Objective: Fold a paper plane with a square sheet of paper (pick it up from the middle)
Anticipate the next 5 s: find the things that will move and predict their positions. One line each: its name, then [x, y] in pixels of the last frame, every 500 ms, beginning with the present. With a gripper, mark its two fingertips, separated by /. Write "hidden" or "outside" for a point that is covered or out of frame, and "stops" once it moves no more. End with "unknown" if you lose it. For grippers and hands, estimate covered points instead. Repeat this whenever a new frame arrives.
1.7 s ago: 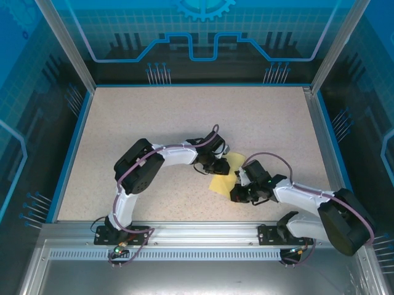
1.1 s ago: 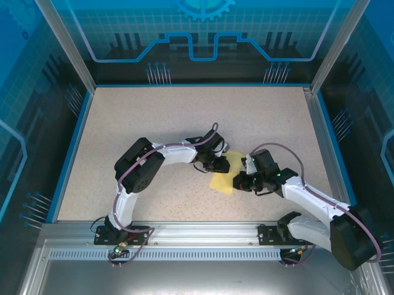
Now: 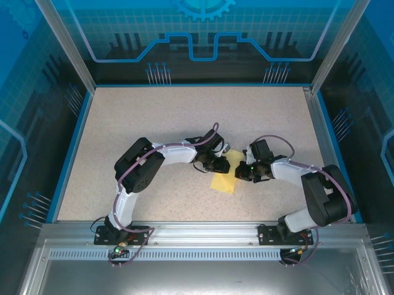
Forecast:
yellow paper sheet: [227, 171] [227, 171] [227, 171] [227, 172] [228, 172] [228, 172] [227, 168] [228, 162] [231, 156] stops
robot's left gripper: [224, 171]/[227, 172] [224, 172]/[229, 172] [224, 164]/[231, 165] [215, 177]/[225, 177] [219, 178]/[228, 178] [224, 175]/[229, 174] [226, 173]/[227, 173] [228, 161]/[229, 161] [230, 155]/[231, 155] [227, 154]/[228, 154] [225, 158]/[228, 156]
robot's right gripper: [236, 175]/[236, 175] [237, 177]/[239, 177] [234, 178]/[237, 178] [235, 180]/[235, 180] [236, 181]/[236, 181] [236, 181]/[236, 181] [235, 178]/[238, 180] [233, 169]/[239, 175] [231, 160]/[235, 168] [232, 157]/[234, 163] [234, 158]/[235, 161]

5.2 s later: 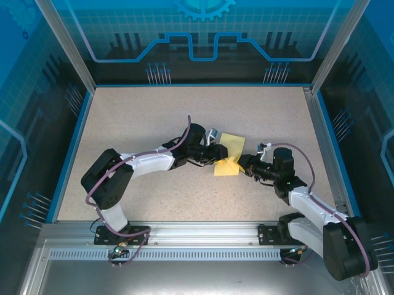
yellow paper sheet: [230, 154] [241, 152] [236, 158] [227, 166] [220, 173] [220, 172] [220, 171] [220, 171] [219, 171] [218, 170] [217, 169]
robot's left gripper: [225, 158]/[229, 156] [211, 154]/[220, 151] [188, 144]/[199, 141] [178, 146]/[189, 142] [187, 158]/[197, 155] [210, 172]/[217, 172] stops
robot's right gripper: [235, 160]/[235, 161] [244, 158]/[244, 158] [245, 163]/[245, 163] [214, 177]/[220, 174] [213, 174]/[224, 173] [233, 178]/[243, 180] [229, 178]/[238, 181] [227, 181]/[236, 184] [223, 181]/[231, 183] [223, 180]/[226, 181] [220, 178]/[221, 178]

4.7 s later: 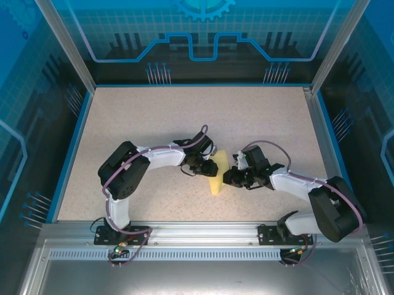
robot's left gripper: [209, 174]/[215, 175] [209, 165]/[215, 166] [208, 165]/[213, 166] [209, 164]/[214, 165] [209, 164]/[214, 165] [210, 165]/[215, 165] [210, 165]/[215, 165] [210, 164]/[215, 164] [207, 160]/[215, 160] [198, 161]/[205, 161] [201, 170]/[206, 170]
robot's right gripper: [222, 180]/[224, 181] [220, 178]/[221, 178] [218, 175]/[219, 176] [215, 174]/[216, 175] [215, 175]/[217, 175] [215, 175]/[217, 176] [215, 175]/[217, 176] [212, 175]/[217, 176] [210, 175]/[217, 176] [210, 174]/[217, 176] [213, 175]/[216, 176]

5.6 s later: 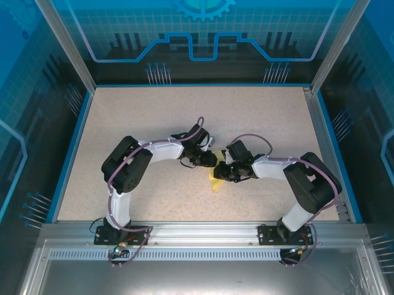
robot's left gripper: [210, 164]/[214, 165] [210, 164]/[215, 165] [210, 164]/[215, 165] [210, 165]/[215, 165] [210, 164]/[215, 165] [212, 167]/[215, 168] [212, 175]/[214, 176] stops
robot's right gripper: [215, 176]/[217, 176] [218, 175]/[220, 176] [218, 175]/[221, 176] [218, 175]/[221, 176] [218, 175]/[220, 176] [219, 175]/[220, 175] [219, 175]/[219, 175] [219, 175]/[222, 175] [226, 171]/[229, 172] stops

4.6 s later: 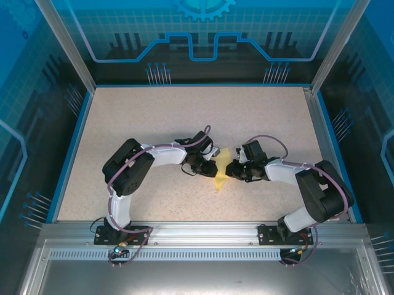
robot's right gripper: [226, 173]/[228, 173] [227, 172]/[229, 173] [230, 170]/[232, 170] [233, 165]/[234, 166] [227, 167]/[228, 168] [230, 164]/[232, 164] [226, 168]/[227, 169] [222, 176]/[223, 176] [221, 177]/[222, 177] [223, 181]/[224, 182] [219, 184]/[220, 184]

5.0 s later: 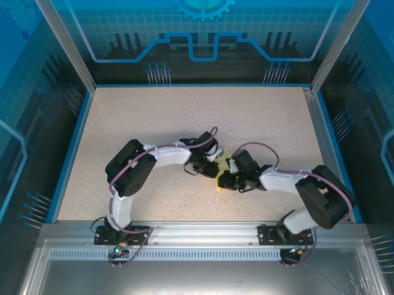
robot's right gripper: [219, 184]/[220, 184] [217, 186]/[218, 186] [215, 188]/[216, 188] [213, 189]/[214, 189] [216, 197]/[217, 197] [229, 174]/[230, 175] stops

